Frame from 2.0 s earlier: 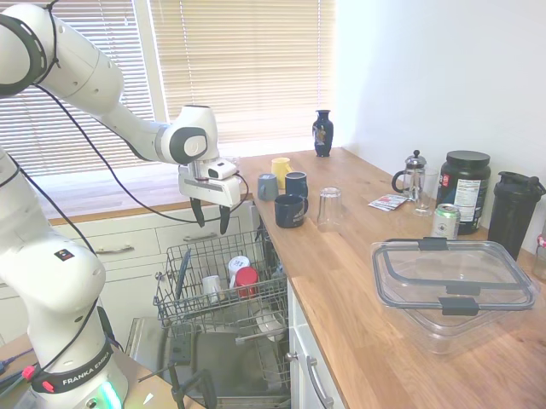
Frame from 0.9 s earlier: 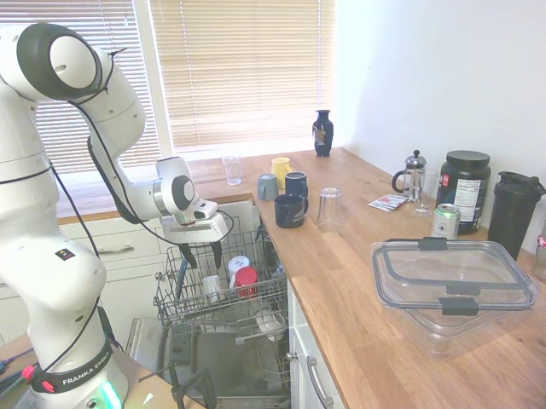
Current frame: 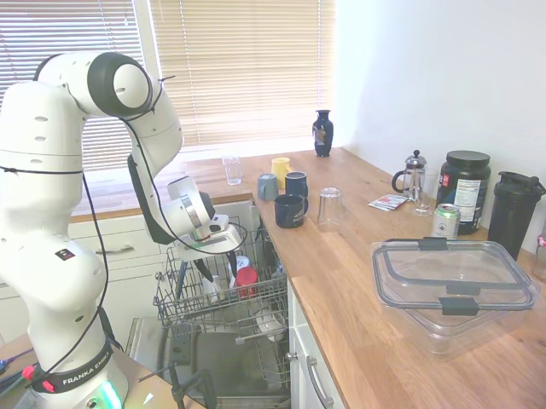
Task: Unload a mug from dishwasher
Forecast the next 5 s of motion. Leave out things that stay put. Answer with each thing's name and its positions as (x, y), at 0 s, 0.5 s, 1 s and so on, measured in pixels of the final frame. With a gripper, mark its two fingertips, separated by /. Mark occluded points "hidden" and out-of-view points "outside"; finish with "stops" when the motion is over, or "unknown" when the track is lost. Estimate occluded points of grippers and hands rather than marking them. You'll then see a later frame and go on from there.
gripper: (236, 274)/(213, 280) (246, 279)/(224, 285) (252, 283)/(230, 290) (250, 289)/(228, 297) (251, 287)/(230, 296) (256, 287)/(236, 297) (258, 283)/(238, 293) (259, 286)/(239, 295) (257, 288)/(236, 297) (250, 290)/(238, 295) (245, 292)/(241, 294)

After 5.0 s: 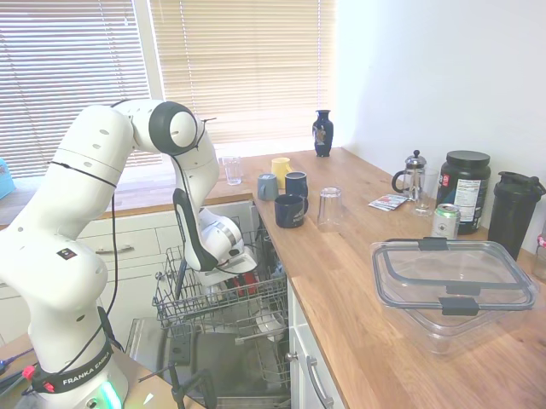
red mug: (245, 282) (243, 280) (242, 272) (237, 263) (236, 244) (236, 222) (247, 217) (259, 216) (274, 219) (297, 232) (300, 231)
gripper: (245, 292)/(241, 294) (241, 292)/(239, 293) (240, 283)/(237, 284) (236, 273)/(234, 274) (229, 259)/(227, 260) (234, 232)/(231, 232) (247, 214)/(244, 214) (257, 217)/(255, 218) (272, 231)/(269, 231) (292, 245)/(289, 245) (294, 247)/(291, 247)

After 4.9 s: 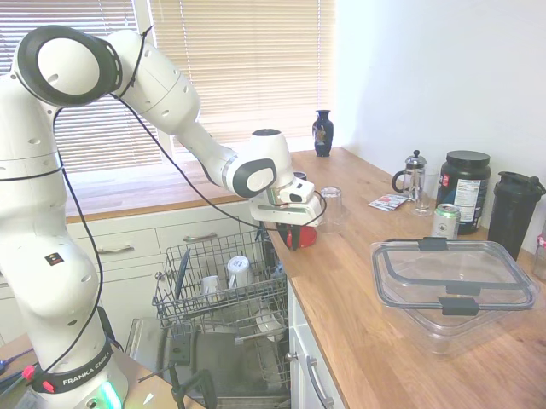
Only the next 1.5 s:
gripper: (294, 247)/(291, 247) (295, 248)/(290, 247) (298, 240)/(280, 237) (270, 240)/(244, 235)

